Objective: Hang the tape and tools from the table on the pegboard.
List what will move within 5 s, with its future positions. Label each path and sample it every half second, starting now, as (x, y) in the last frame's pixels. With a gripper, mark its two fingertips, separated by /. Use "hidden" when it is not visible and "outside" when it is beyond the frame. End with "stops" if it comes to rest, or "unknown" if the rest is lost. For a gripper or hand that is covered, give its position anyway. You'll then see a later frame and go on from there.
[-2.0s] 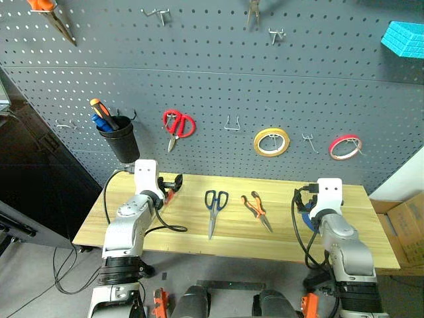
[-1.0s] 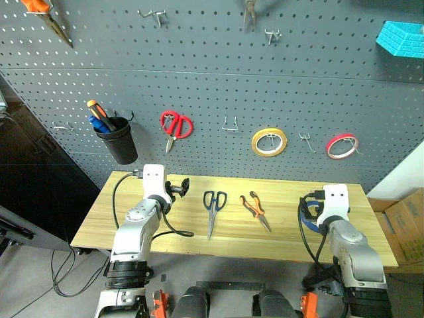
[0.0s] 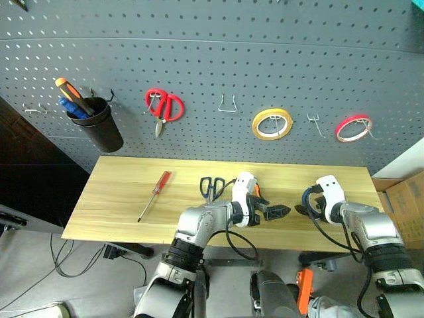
blue tape roll: (318, 202) (316, 200) (321, 193) (328, 185) (317, 146) (313, 139) (303, 143) (307, 144) (319, 138) (320, 133) (321, 131)
blue-handled scissors: (211, 197) (211, 195) (211, 198) (211, 200) (213, 203) (211, 206) (211, 206) (211, 205) (216, 199) (213, 194) (214, 192)
left gripper: (266, 197)/(291, 210) (267, 197)/(291, 211) (262, 190)/(284, 203) (256, 182)/(275, 193) (248, 172)/(268, 179) (251, 170)/(271, 177) (249, 170)/(269, 177) (225, 179)/(246, 185) (211, 200)/(232, 204) stops
right gripper: (295, 207)/(322, 199) (299, 207)/(313, 202) (302, 204)/(311, 199) (303, 199)/(312, 194) (294, 163)/(302, 156) (292, 154)/(300, 149) (286, 166)/(310, 155) (276, 193)/(300, 180) (255, 201)/(275, 190) (256, 203)/(270, 194) (260, 201)/(266, 197)

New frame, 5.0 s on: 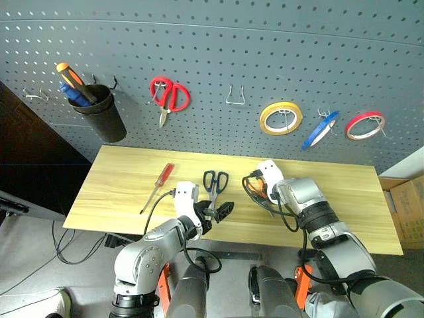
blue tape roll: (321, 131) (324, 132) (327, 134) (322, 141) (323, 145) (320, 144) (314, 142) (309, 134) (312, 129) (315, 130) (320, 134)
orange and black pliers: (260, 194) (253, 170) (245, 131) (240, 69) (246, 92) (246, 105) (244, 107) (238, 101) (237, 94) (239, 94) (245, 98)
blue-handled scissors: (214, 192) (215, 194) (219, 194) (220, 197) (223, 198) (221, 198) (217, 199) (214, 196) (212, 193) (206, 181) (194, 154)
red-handled screwdriver: (158, 187) (160, 186) hidden (169, 190) (172, 189) (171, 190) (166, 192) (159, 191) (157, 188) (156, 188) hidden
left gripper: (212, 201)/(234, 203) (212, 180)/(233, 182) (204, 154)/(226, 155) (191, 127)/(214, 124) (188, 125)/(210, 122) (191, 144)/(215, 143) (196, 174)/(223, 175) (196, 201)/(222, 204) (200, 203)/(218, 204) (200, 193)/(206, 194) (188, 171)/(193, 172)
right gripper: (260, 201)/(266, 197) (250, 178)/(257, 174) (239, 139)/(248, 136) (232, 77)/(241, 75) (239, 103)/(247, 101) (233, 131)/(246, 121) (223, 158)/(243, 136) (235, 200)/(246, 171) (245, 213)/(250, 184) (240, 201)/(246, 174) (229, 170)/(241, 147)

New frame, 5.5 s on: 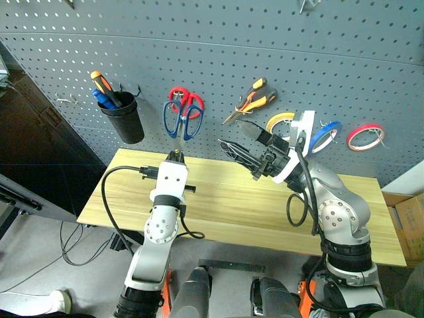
blue tape roll: (324, 138) (320, 138) (318, 138) (315, 138) (313, 131) (313, 122) (311, 115) (307, 113) (312, 124) (312, 133) (310, 136)
orange and black pliers: (250, 102) (248, 104) (246, 105) (244, 106) (238, 96) (234, 85) (229, 77) (223, 75) (237, 85) (241, 97) (240, 101)
blue-handled scissors: (182, 127) (177, 122) (176, 120) (176, 119) (164, 112) (155, 103) (145, 97) (142, 97) (161, 101) (169, 109) (171, 113)
red-handled screwdriver: hidden hidden hidden hidden hidden hidden (151, 183) (158, 185) (125, 105) (92, 49) (93, 51)
left gripper: (175, 149)/(180, 150) (167, 143)/(181, 144) (162, 141)/(187, 143) (158, 138)/(193, 141) (149, 153)/(186, 157) (142, 164)/(177, 168) (143, 170)/(170, 173) (160, 171)/(168, 173) (122, 96)/(131, 96) (87, 39)/(97, 37) (88, 40)/(97, 38)
right gripper: (219, 140)/(236, 121) (219, 137)/(238, 120) (220, 137)/(240, 121) (221, 136)/(242, 121) (208, 156)/(228, 137) (194, 178)/(212, 156) (189, 193)/(205, 168) (191, 191)/(208, 168) (189, 137)/(210, 121) (184, 104)/(206, 95) (186, 91)/(209, 85)

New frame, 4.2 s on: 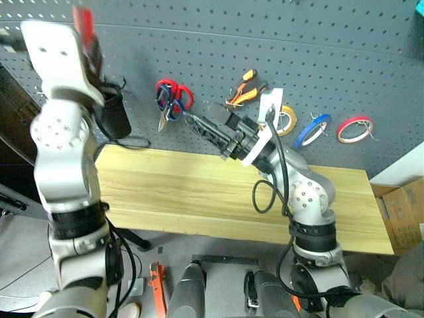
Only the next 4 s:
blue tape roll: (313, 131) (311, 134) (309, 137) (307, 139) stops
orange and black pliers: (242, 94) (241, 99) (240, 103) (239, 107) stops
blue-handled scissors: (168, 107) (170, 110) (172, 114) (173, 117) (172, 119) (171, 118) (171, 119) (176, 119) (177, 121)
red-handled screwdriver: (91, 48) (93, 50) (94, 52) (93, 54) (86, 57) (94, 73) (98, 98) (100, 107) (99, 112)
left gripper: (87, 38)/(96, 36) (88, 39)/(97, 37) (88, 41)/(98, 39) (87, 42)/(97, 40) (80, 45)/(89, 43) (89, 62)/(98, 60) (83, 94)/(107, 92) (82, 103)/(121, 101) (129, 145)/(168, 146)
right gripper: (184, 113)/(204, 101) (185, 99)/(207, 91) (187, 85)/(210, 81) (189, 74)/(214, 72) (194, 74)/(219, 73) (196, 75)/(219, 73) (197, 78)/(221, 76) (200, 95)/(224, 88) (234, 157)/(258, 144)

